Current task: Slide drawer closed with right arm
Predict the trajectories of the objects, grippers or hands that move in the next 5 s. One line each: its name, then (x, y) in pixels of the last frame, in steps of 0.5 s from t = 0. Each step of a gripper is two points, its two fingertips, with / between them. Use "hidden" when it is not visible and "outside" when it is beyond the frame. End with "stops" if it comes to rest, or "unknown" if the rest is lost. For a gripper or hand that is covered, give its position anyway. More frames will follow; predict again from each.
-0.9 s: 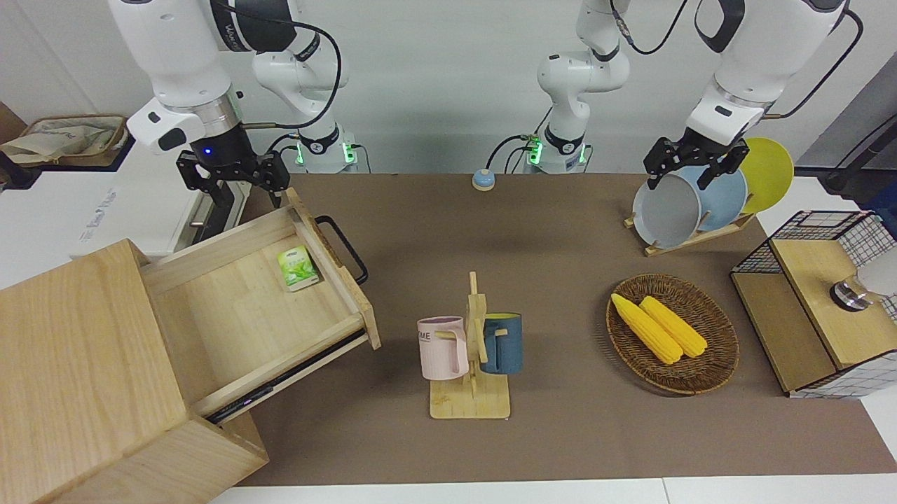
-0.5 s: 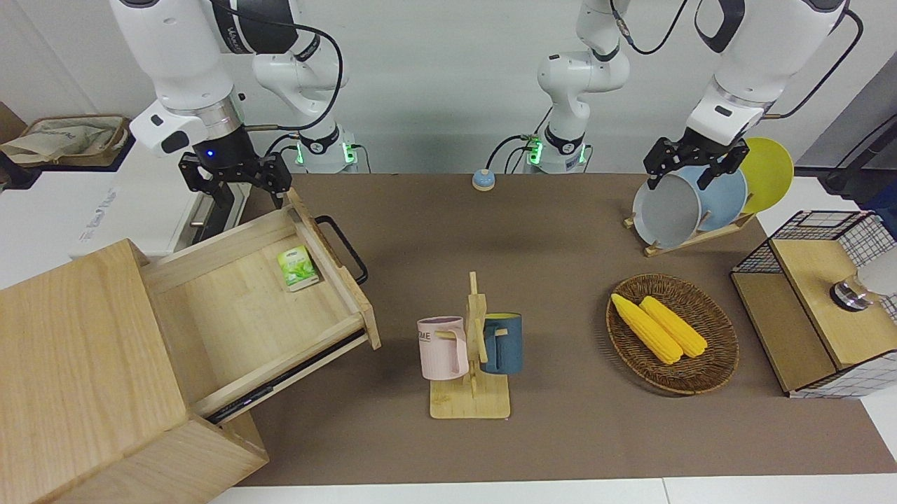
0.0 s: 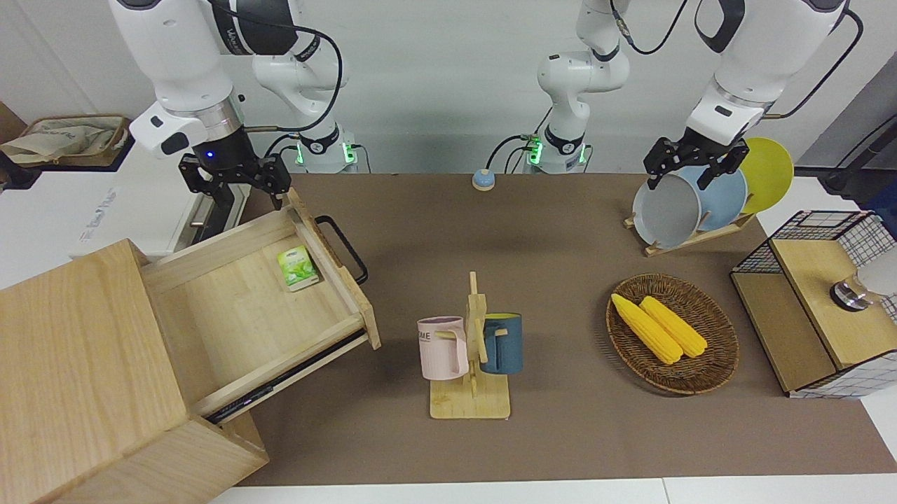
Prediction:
robot's right gripper: (226, 206)/(277, 206) (244, 211)/(263, 211) (257, 210)/(257, 210) (290, 203)/(291, 203) (349, 190)/(350, 190) (388, 181)/(388, 181) (400, 207)/(400, 207) (395, 234)/(395, 235) (380, 254)/(380, 254) (370, 265)/(370, 265) (356, 269)/(356, 269)

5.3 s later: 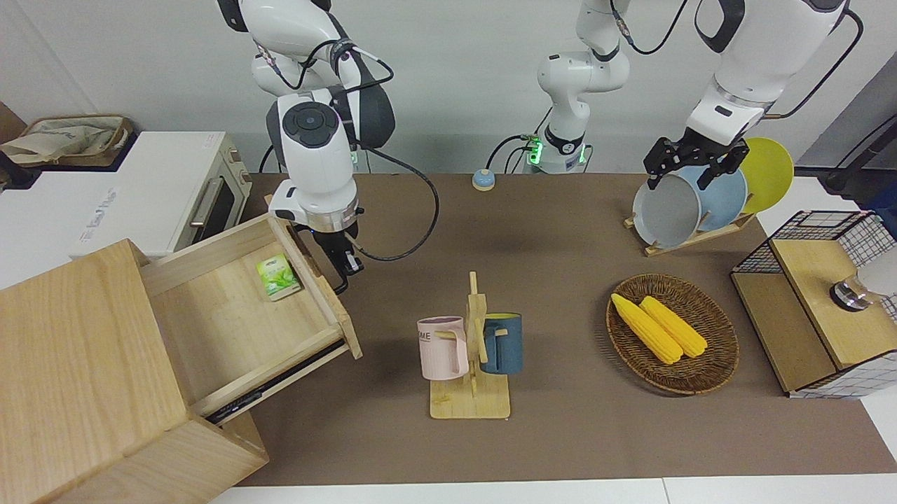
wooden drawer with black handle: (235, 315) (207, 328) (170, 346) (139, 362) (110, 376) (94, 384) stops
small green box: (278, 277) (249, 290) (212, 308) hidden hidden hidden hidden hidden hidden hidden hidden
robot's right gripper: (345, 272)/(346, 272) (323, 279)/(324, 280) (285, 299)/(286, 299) (265, 312)/(265, 312) (236, 316)/(236, 316) (226, 319)/(226, 319) (230, 320)/(230, 320) (272, 310)/(272, 310) (315, 258)/(315, 258) (321, 232)/(321, 232) (295, 228)/(298, 228)

